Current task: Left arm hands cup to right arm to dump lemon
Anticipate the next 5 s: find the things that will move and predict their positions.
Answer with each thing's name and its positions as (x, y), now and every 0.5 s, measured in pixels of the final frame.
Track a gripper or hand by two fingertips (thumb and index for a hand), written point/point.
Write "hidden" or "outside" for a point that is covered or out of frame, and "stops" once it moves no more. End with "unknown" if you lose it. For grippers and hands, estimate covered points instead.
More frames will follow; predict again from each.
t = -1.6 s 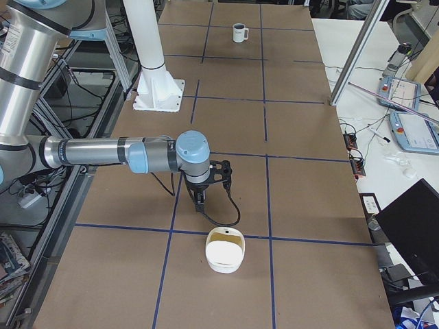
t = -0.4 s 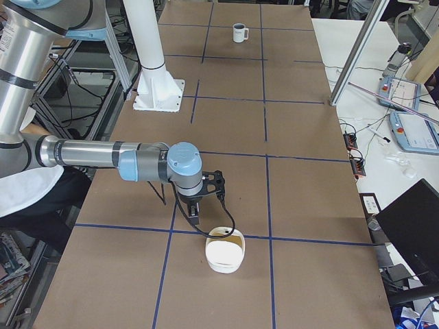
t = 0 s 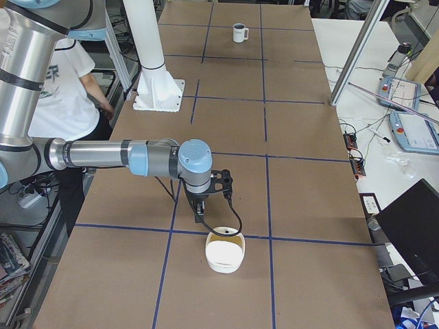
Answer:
white mug: (239, 33) (239, 33) (239, 33) (239, 33) (239, 33) (239, 33) (240, 33) (242, 35) (247, 42) (253, 48) (259, 57)
passerby's hand: (112, 112)/(110, 119) (115, 108)/(110, 112) (118, 104)/(111, 106) (118, 103)/(111, 106) (118, 103)/(110, 106) (118, 104)/(111, 106) (118, 104)/(111, 106) (116, 101)/(110, 104) (112, 96)/(107, 99) (106, 93)/(102, 98) (62, 137)/(56, 142)
robot's left gripper: outside/(237, 2) outside/(238, 4) (239, 8)/(238, 13) (238, 20)/(238, 25) (238, 24)/(238, 30) (238, 25)/(238, 30) (237, 28)/(238, 30) (242, 28)/(242, 28) (251, 35)/(252, 36) (250, 42)/(250, 42) (255, 50)/(255, 50)
robot's right gripper: (200, 193)/(202, 216) (200, 192)/(202, 215) (201, 193)/(203, 216) (200, 193)/(203, 216) (200, 192)/(203, 215) (200, 192)/(203, 215) (201, 191)/(204, 214) (205, 180)/(208, 202) (224, 154)/(232, 174) (240, 121)/(251, 137) (245, 89)/(257, 101)

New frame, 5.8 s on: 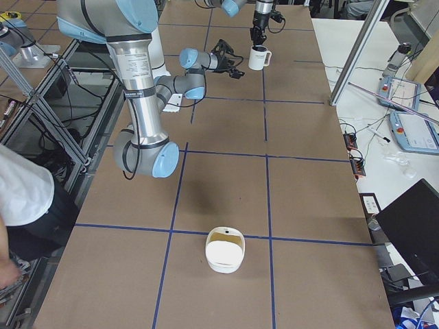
white mug: (259, 58) (250, 63) (244, 67) (242, 68) (240, 68) (238, 69) (237, 71) (237, 73) (237, 76) (248, 87) (258, 102)
robot's left gripper: (255, 51)/(255, 52) (246, 57)/(247, 57) (241, 59)/(241, 60) (238, 61)/(238, 61) (237, 61)/(237, 61) (235, 62)/(235, 62) (233, 62)/(234, 63) (231, 57)/(236, 62) (230, 45)/(236, 51) stops
robot's right gripper: (234, 64)/(243, 74) (234, 65)/(242, 74) (235, 66)/(242, 75) (234, 66)/(242, 75) (234, 68)/(242, 76) (235, 68)/(242, 77) (234, 69)/(242, 76) (234, 69)/(242, 76) (235, 73)/(241, 81) (241, 87)/(246, 98) (258, 96)/(264, 109)

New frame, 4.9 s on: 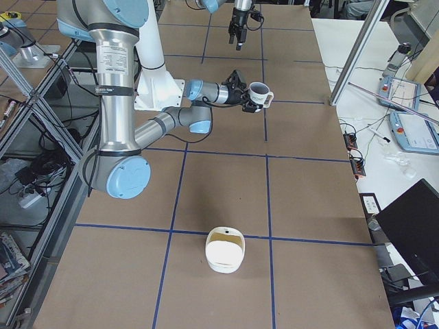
white mug: (259, 97) (253, 125) (243, 161) (229, 203) (227, 210) (228, 211) (230, 212) (232, 214) (237, 205) (244, 193) (256, 167)
robot's left gripper: (232, 45)/(239, 50) (234, 44)/(241, 50) (241, 41)/(247, 47) (243, 40)/(250, 45) (244, 39)/(251, 44) stops
robot's right gripper: (254, 93)/(261, 105) (258, 113)/(262, 130) (243, 155)/(244, 175) (230, 195)/(226, 216) (231, 199)/(224, 216) (238, 202)/(228, 212) (241, 209)/(230, 208) (242, 214)/(232, 205) (243, 215)/(233, 202) (253, 195)/(241, 189) (271, 160)/(257, 164)

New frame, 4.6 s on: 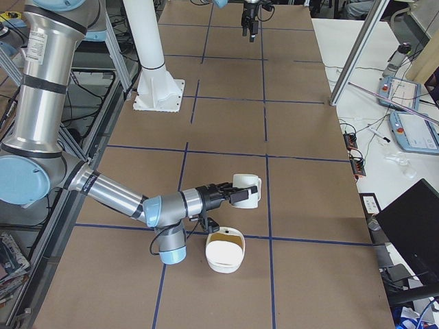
white mug: (246, 191) (259, 160) (267, 129) (256, 97) (248, 73) (248, 70) (247, 67) (247, 66) (246, 66) (245, 65) (249, 60)
robot's left gripper: (246, 37)/(252, 42) (246, 37)/(252, 42) (246, 36)/(253, 41) (247, 35)/(254, 40) (247, 35)/(254, 40) (247, 40)/(253, 45) (244, 46)/(250, 52) (241, 52)/(246, 58) (241, 55)/(244, 59) stops
robot's right gripper: (257, 188)/(245, 184) (274, 152)/(261, 158) (275, 116)/(266, 132) (262, 83)/(259, 99) (247, 71)/(248, 83) (247, 67)/(249, 77) (247, 66)/(249, 75) (247, 65)/(249, 74) (247, 66)/(248, 74) (246, 65)/(248, 74) (242, 69)/(244, 78)

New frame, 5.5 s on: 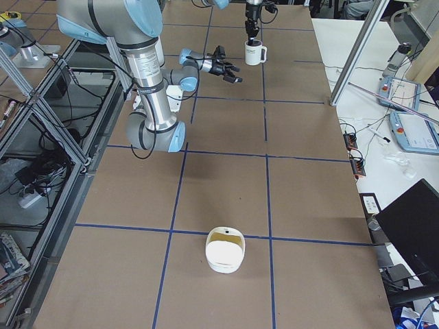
white mug: (254, 53) (251, 46) (247, 40) (243, 34) (241, 35) stops
robot's left gripper: (251, 45)/(251, 45) (247, 34)/(248, 34) (243, 27)/(243, 27) (241, 28)/(241, 29) (238, 29)/(238, 29) (238, 29)/(238, 30) (235, 26)/(238, 29) (240, 10)/(244, 15) outside/(249, 3) outside outside
robot's right gripper: (240, 72)/(242, 81) (244, 74)/(247, 85) (251, 82)/(256, 94) (259, 98)/(266, 111) (259, 104)/(266, 118) (257, 103)/(265, 117) (257, 104)/(264, 120) (255, 119)/(259, 137) (246, 143)/(249, 163) (225, 178)/(228, 199) (215, 188)/(215, 211)

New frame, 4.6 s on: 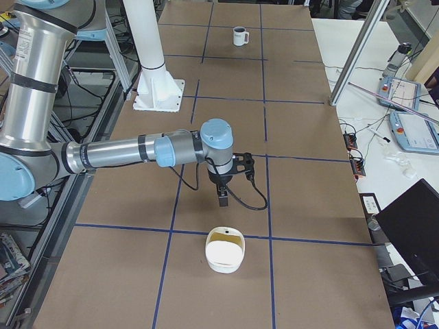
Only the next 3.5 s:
robot's right gripper: (221, 183)/(223, 205) (214, 189)/(214, 211) (213, 192)/(210, 215) (207, 194)/(204, 218) (208, 193)/(205, 216) (209, 188)/(206, 211) (210, 188)/(207, 212) (210, 192)/(209, 215)

